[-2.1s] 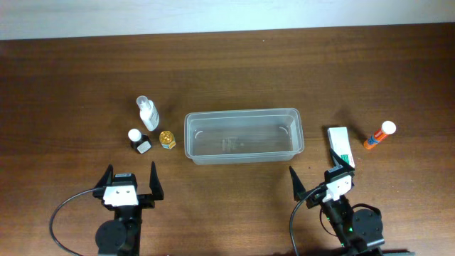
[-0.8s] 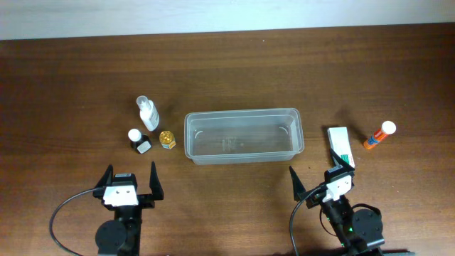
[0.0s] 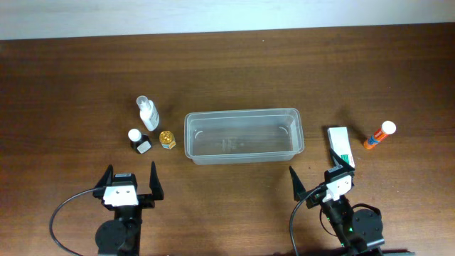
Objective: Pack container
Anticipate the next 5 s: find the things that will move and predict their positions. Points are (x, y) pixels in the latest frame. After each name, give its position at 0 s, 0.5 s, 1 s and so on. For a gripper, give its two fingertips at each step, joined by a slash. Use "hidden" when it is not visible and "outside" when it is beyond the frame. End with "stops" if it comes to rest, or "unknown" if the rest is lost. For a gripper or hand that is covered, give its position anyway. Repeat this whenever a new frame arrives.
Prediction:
robot's left gripper: (112, 165)/(151, 163) (112, 165)/(151, 163) (130, 159)/(168, 165) (107, 143)/(155, 154) (111, 115)/(155, 127) (106, 125)/(148, 132) (118, 136)/(155, 140) (122, 133)/(157, 138) (119, 123)/(152, 136) (123, 130)/(153, 144) (132, 137)/(146, 144)

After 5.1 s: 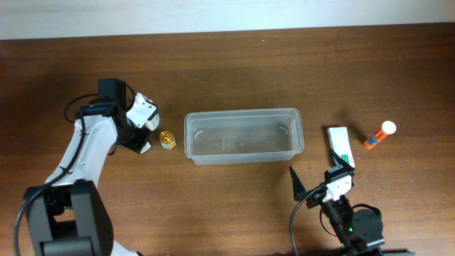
dark bottle with white cap: (139, 142) (140, 142) (135, 138) (142, 131) (166, 122) (191, 119) (199, 118) (200, 119) (202, 126) (202, 129) (201, 131)
robot's left gripper: (133, 137)/(146, 144) (134, 138)/(144, 143) (129, 136)/(139, 141) (126, 133)/(138, 132) (153, 122)/(165, 119) (186, 110)/(199, 109) (193, 110)/(205, 109) (197, 109)/(209, 109) (199, 118)/(210, 118) (198, 125)/(209, 124) (196, 130)/(207, 129)

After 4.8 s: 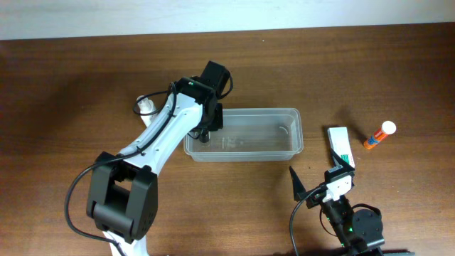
robot's left gripper: (198, 125)/(209, 124) (196, 129)/(206, 129) (194, 131)/(208, 130) (193, 128)/(208, 128) (177, 105)/(194, 105) (122, 98)/(155, 96) (121, 98)/(151, 98) (125, 110)/(159, 109) (130, 108)/(161, 108) (139, 111)/(158, 111) (144, 111)/(153, 111)

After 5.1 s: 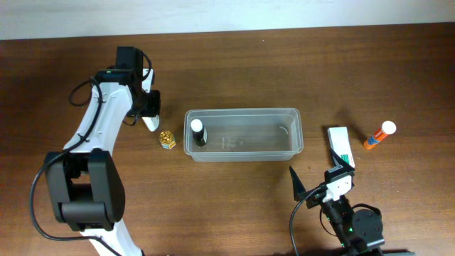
white spray bottle: (149, 114) (175, 103) (202, 95) (213, 117) (214, 122) (214, 123) stops
robot's left gripper: (143, 111)/(153, 111) (139, 77)/(150, 78) (193, 89)/(205, 91) (207, 111)/(219, 112) (207, 119)/(218, 119) (206, 122)/(217, 122) (208, 123)/(218, 123) (208, 123)/(218, 123) (209, 125)/(219, 125) (206, 124)/(222, 124) (209, 110)/(226, 111)

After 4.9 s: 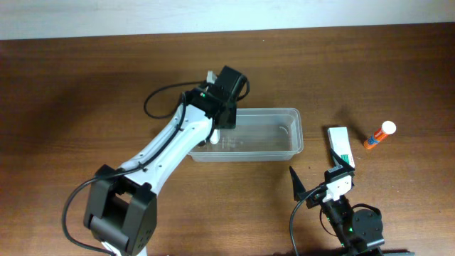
robot's left gripper: (208, 115)/(224, 116) (201, 91)/(219, 93) (132, 100)/(168, 96) (98, 117)/(136, 108) (131, 136)/(165, 131) (143, 138)/(176, 135) (151, 137)/(181, 134) (154, 137)/(179, 135) (157, 142)/(179, 140) (161, 142)/(175, 141) (161, 143)/(174, 142)

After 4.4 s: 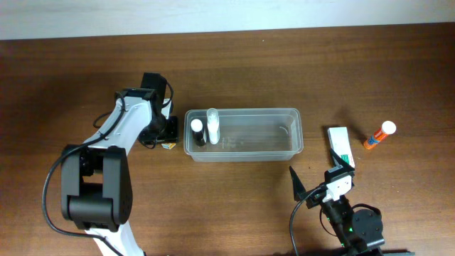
robot's left gripper: (161, 142)/(176, 141) (162, 142)/(174, 141) (148, 134)/(163, 133) (180, 140)/(196, 141) (211, 140)/(226, 142) (207, 144)/(221, 146) (203, 145)/(218, 147) (206, 144)/(220, 145) (217, 144)/(231, 147) (227, 138)/(237, 148) (232, 133)/(238, 146)

